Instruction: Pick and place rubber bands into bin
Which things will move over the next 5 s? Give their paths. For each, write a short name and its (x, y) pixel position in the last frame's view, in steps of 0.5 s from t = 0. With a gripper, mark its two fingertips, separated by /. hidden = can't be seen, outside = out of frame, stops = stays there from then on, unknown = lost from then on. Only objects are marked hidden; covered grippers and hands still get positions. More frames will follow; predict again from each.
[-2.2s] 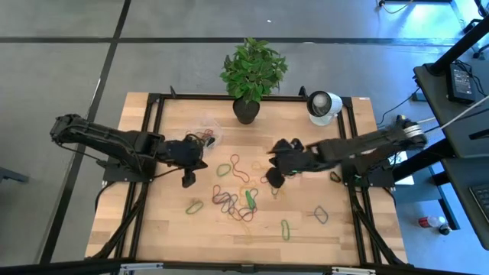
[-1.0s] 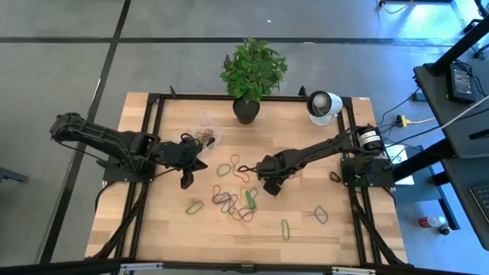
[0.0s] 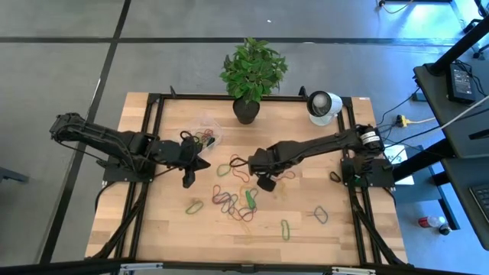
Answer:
robot's left gripper: (210, 165)/(210, 165) (213, 162)/(213, 166) (225, 153)/(226, 165) (228, 158)/(228, 158) (222, 149)/(222, 149) (205, 128)/(205, 128) (198, 131)/(198, 131) (198, 133)/(201, 137) (195, 146)/(198, 150) (190, 181)/(194, 184) (190, 204)/(193, 207)
robot's right gripper: (271, 167)/(271, 167) (246, 156)/(246, 156) (226, 156)/(226, 156) (226, 156)/(226, 155) (239, 159)/(242, 153) (250, 161)/(254, 153) (268, 175)/(272, 170) (292, 183)/(293, 182) (297, 179)/(298, 179) (298, 173)/(298, 173) (300, 174)/(300, 174)

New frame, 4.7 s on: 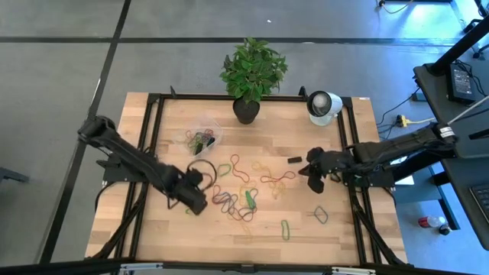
green rubber band: (195, 207) hidden hidden (195, 209) hidden hidden hidden hidden (194, 142) (197, 141) (200, 140)
robot's left gripper: (192, 196)/(195, 199) (190, 209)/(193, 211) (193, 212)/(193, 212) (193, 197)/(193, 197) (188, 208)/(192, 212) (189, 212)/(189, 212) (191, 157)/(191, 157) (202, 139)/(202, 139) (200, 135)/(204, 138) (217, 141)/(218, 142) (228, 171)/(228, 171)
robot's right gripper: (299, 174)/(299, 174) (301, 175)/(301, 175) (300, 175)/(300, 175) (300, 175)/(300, 175) (300, 175)/(300, 175) (301, 176)/(301, 176) (300, 176)/(300, 176) (299, 174)/(300, 173) (299, 170)/(299, 170) (303, 175)/(303, 175) (313, 175)/(313, 175)

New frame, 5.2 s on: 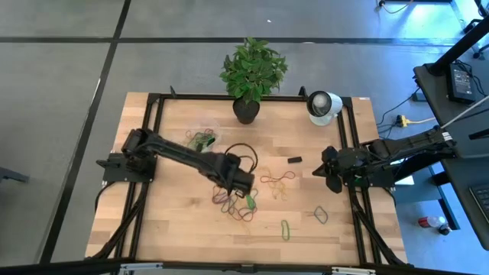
red rubber band: (220, 195) (220, 195) (219, 196) hidden hidden hidden (207, 132) (203, 134) (202, 134) hidden (200, 134)
robot's left gripper: (227, 181)/(227, 181) (211, 191)/(216, 193) (214, 191)/(217, 191) (221, 187)/(221, 187) (224, 157)/(224, 157) (208, 120)/(208, 120) (202, 126)/(202, 126) (198, 132)/(201, 134) (193, 130)/(199, 134) (213, 148)/(213, 149) (232, 179)/(232, 179)
robot's right gripper: (313, 175)/(313, 175) (313, 177)/(313, 177) (313, 177)/(313, 177) (313, 177)/(313, 177) (312, 177)/(312, 176) (308, 174)/(308, 173) (302, 167)/(302, 167) (300, 163)/(300, 163) stops

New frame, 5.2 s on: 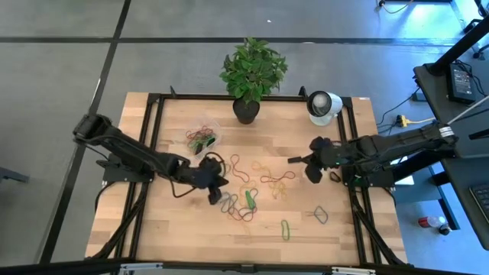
black rubber band: (335, 177) (335, 177) (335, 176) hidden hidden hidden hidden hidden (205, 142) stops
robot's left gripper: (229, 182)/(229, 182) (219, 170)/(219, 170) (214, 163)/(214, 163) (208, 159)/(208, 159) (194, 152)/(194, 152) (194, 156)/(194, 156) (192, 158)/(192, 158) (193, 157)/(193, 157) (198, 165)/(198, 165) (214, 177)/(214, 177) (224, 191)/(224, 192)
robot's right gripper: (301, 161)/(301, 161) (327, 173)/(330, 169) (332, 184)/(337, 178) (314, 171)/(315, 171) (250, 142)/(250, 141) (203, 133)/(204, 132) (197, 138)/(202, 131) (205, 135)/(208, 131) (233, 153)/(233, 153) (283, 172)/(283, 172) (308, 182)/(308, 182)

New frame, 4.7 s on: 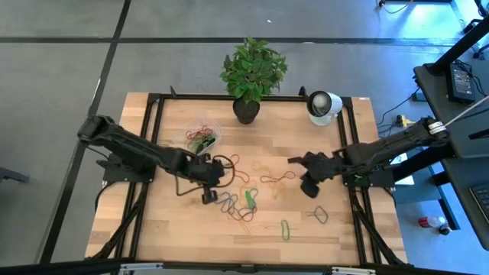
blue rubber band: (222, 198) hidden hidden (215, 197) hidden hidden hidden hidden hidden hidden (196, 134)
robot's left gripper: (220, 183)/(220, 183) (222, 192)/(223, 195) (219, 195)/(219, 195) (215, 174)/(215, 174) (195, 141)/(195, 141) (193, 132)/(195, 133) (193, 130)/(196, 134) (207, 141)/(208, 142) (229, 166)/(229, 166) (246, 193)/(246, 193) (241, 198)/(241, 198)
robot's right gripper: (301, 179)/(301, 179) (308, 183)/(308, 182) (302, 184)/(302, 184) (300, 181)/(300, 181) (294, 176)/(294, 176) (291, 172)/(291, 172) (292, 170)/(292, 170) (299, 169)/(299, 169) (302, 164)/(302, 164) (302, 167)/(302, 167) (287, 180)/(288, 174)

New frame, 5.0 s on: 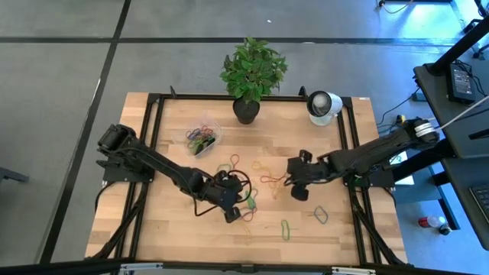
yellow rubber band: (261, 169) hidden hidden hidden (207, 142) (191, 141) (199, 137) (202, 138) stops
robot's left gripper: (241, 198)/(241, 198) (234, 197)/(234, 197) (212, 188)/(212, 188) (196, 177)/(196, 177) (191, 173)/(191, 173) (191, 173)/(191, 173) (191, 174)/(191, 174) (201, 174)/(201, 174) (219, 182)/(219, 182) (223, 175)/(224, 176) (219, 171)/(222, 173)
robot's right gripper: (287, 180)/(288, 174) (268, 181)/(271, 173) (264, 173)/(267, 167) (245, 156)/(245, 156) (208, 132)/(208, 132) (194, 132)/(195, 130) (206, 133)/(210, 126) (221, 152)/(221, 152) (263, 169)/(263, 169) (288, 181)/(288, 181) (290, 186)/(290, 186)

